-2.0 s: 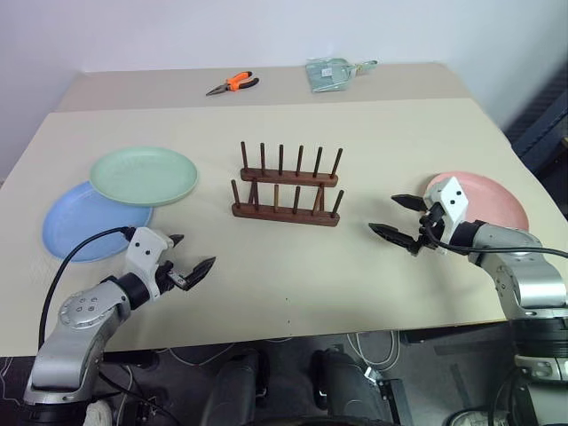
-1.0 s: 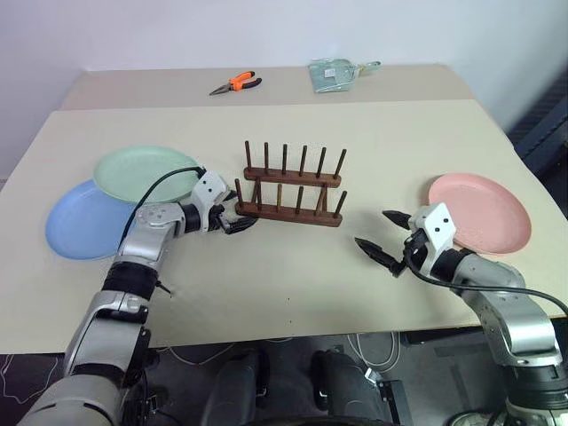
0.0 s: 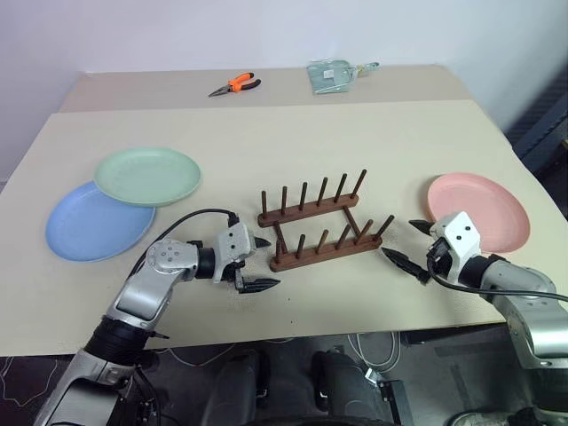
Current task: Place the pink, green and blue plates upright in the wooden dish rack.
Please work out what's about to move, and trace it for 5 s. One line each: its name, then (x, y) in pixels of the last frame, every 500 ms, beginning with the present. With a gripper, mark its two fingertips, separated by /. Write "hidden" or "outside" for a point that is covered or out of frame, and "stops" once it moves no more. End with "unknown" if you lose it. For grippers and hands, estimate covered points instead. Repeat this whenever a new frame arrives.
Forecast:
wooden dish rack: (323, 225) (327, 225) (319, 204) (318, 199) stops
pink plate: (477, 213) (477, 213) (477, 213) (477, 213) (475, 212) (467, 145) (386, 121) (380, 140) (374, 160) (372, 168) (372, 168)
left gripper: (272, 243)/(281, 281) (271, 290)/(273, 296) (280, 242)/(283, 248) (266, 236)/(271, 241) (277, 239)/(281, 244) (278, 241)/(282, 245) (275, 237)/(280, 242) (259, 222)/(273, 234) (242, 207)/(267, 226) (136, 157)/(175, 156) (127, 180)/(141, 181)
right gripper: (408, 221)/(381, 248) (386, 256)/(384, 261) (360, 233)/(358, 236) (409, 218)/(385, 245) (438, 230)/(436, 234) (439, 162)/(432, 164) (415, 123)/(389, 122) (431, 105)/(398, 113) (446, 86)/(406, 104) (375, 85)/(340, 135) (321, 140)/(297, 191)

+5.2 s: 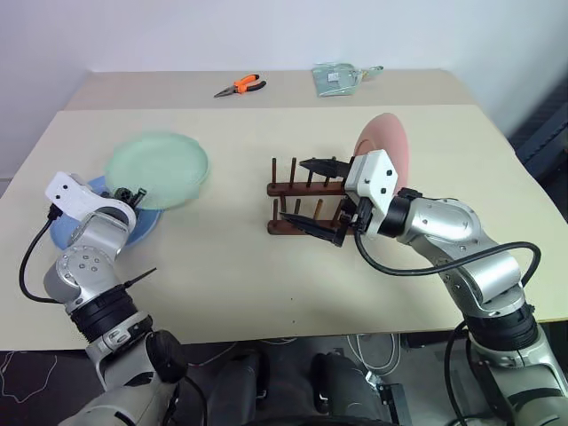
green plate: (157, 170) (214, 142) (275, 106) (289, 95) (307, 100) (318, 138) (324, 162) (326, 170) stops
blue plate: (98, 219) (98, 219) (98, 219) (98, 219) (98, 219) (98, 219) (98, 219) (104, 216) (114, 210) (124, 204) (196, 147)
left gripper: (123, 189)/(127, 192) (167, 146)/(172, 150) (220, 98)/(225, 102) (155, 91)/(175, 88) (191, 178)/(215, 190) (233, 213)/(252, 229) (237, 212)/(262, 234) (202, 212)/(227, 233) (145, 214)/(162, 227) (89, 217)/(96, 222) (142, 143)/(147, 146)
right gripper: (299, 162)/(280, 213) (285, 161)/(276, 190) (267, 159)/(270, 163) (290, 144)/(283, 151) (324, 128)/(299, 129) (337, 147)/(311, 145) (340, 134)/(308, 146) (319, 128)/(290, 158) (285, 142)/(266, 184) (251, 155)/(243, 210) (239, 160)/(238, 211)

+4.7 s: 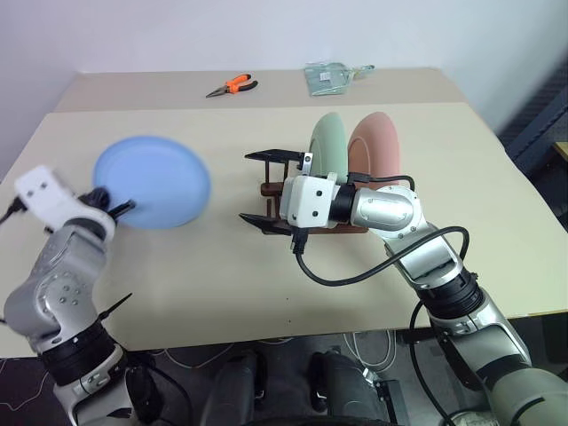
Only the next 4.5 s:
blue plate: (152, 182) (225, 124) (227, 123) (247, 87) (258, 88) (265, 121) (272, 153) (275, 169) stops
left gripper: (101, 187)/(107, 191) (169, 113)/(174, 116) (50, 98)/(90, 85) (99, 158)/(144, 155) (175, 206)/(213, 217) (188, 211)/(224, 226) (201, 216)/(235, 236) (209, 219)/(242, 241) (189, 214)/(222, 235) (172, 223)/(205, 243)
right gripper: (244, 156)/(239, 215) (236, 162)/(238, 209) (233, 172)/(237, 191) (259, 141)/(245, 146) (276, 125)/(249, 127) (279, 135)/(253, 135) (283, 145)/(257, 143) (284, 126)/(253, 135) (400, 74)/(362, 101) (438, 162)/(409, 183)

